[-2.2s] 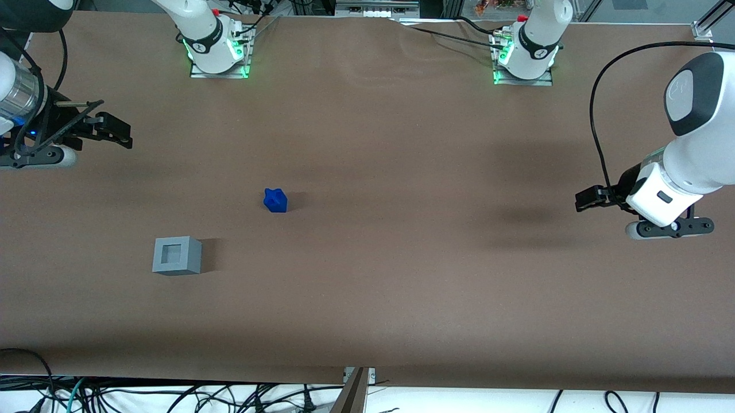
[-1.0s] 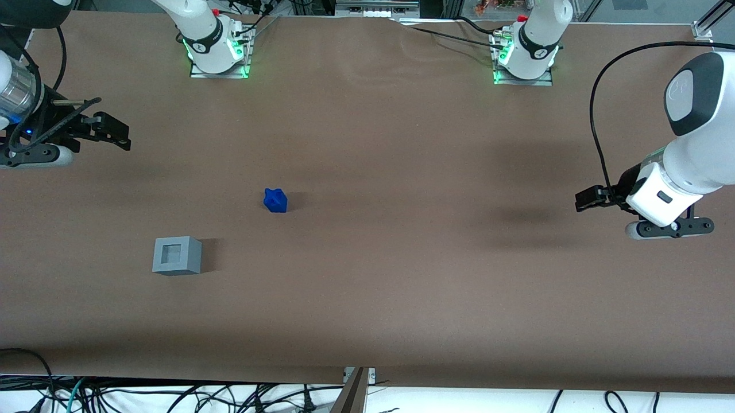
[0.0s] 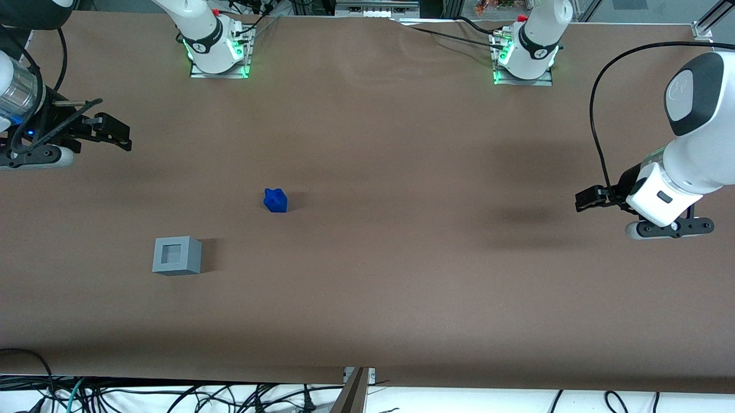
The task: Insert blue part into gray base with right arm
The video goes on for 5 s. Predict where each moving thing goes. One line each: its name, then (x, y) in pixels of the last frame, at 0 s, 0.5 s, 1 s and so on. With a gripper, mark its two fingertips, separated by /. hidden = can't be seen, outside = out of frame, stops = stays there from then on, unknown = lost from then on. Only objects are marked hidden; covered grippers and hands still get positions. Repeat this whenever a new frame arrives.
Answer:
blue part: (276, 201) (276, 201) (276, 201) (276, 201) (276, 201) (276, 201) (273, 202) (244, 214) (196, 234) (158, 250) (160, 250)
gripper: (81, 149)/(127, 147) (113, 161)/(156, 157) (218, 190)/(253, 191) (254, 198)/(284, 201) (259, 195)/(288, 199) (265, 197)/(290, 200) (269, 199)/(285, 200) (231, 210)/(248, 211) (154, 234)/(173, 234) (144, 250)/(162, 250) (147, 250)/(165, 248)

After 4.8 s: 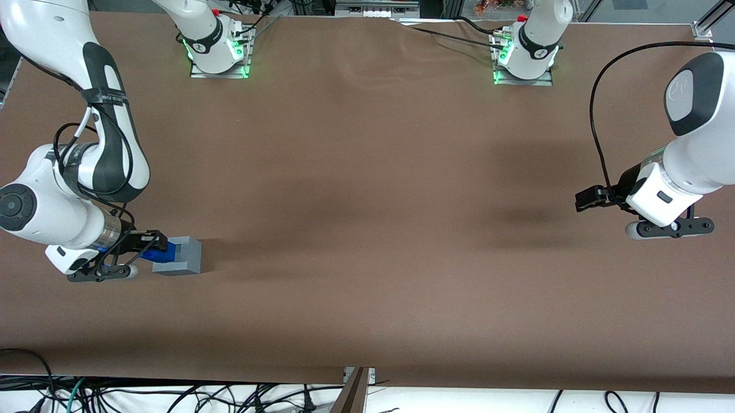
gripper: (146, 250)/(164, 249) (145, 250)/(163, 247) (148, 250)/(166, 247) (150, 249)/(168, 247) (151, 249)/(169, 247) (151, 250)/(169, 247) (151, 250)/(169, 248) (151, 250)/(169, 249) (156, 253)/(173, 252) (151, 255)/(182, 252) (126, 250)/(162, 247)

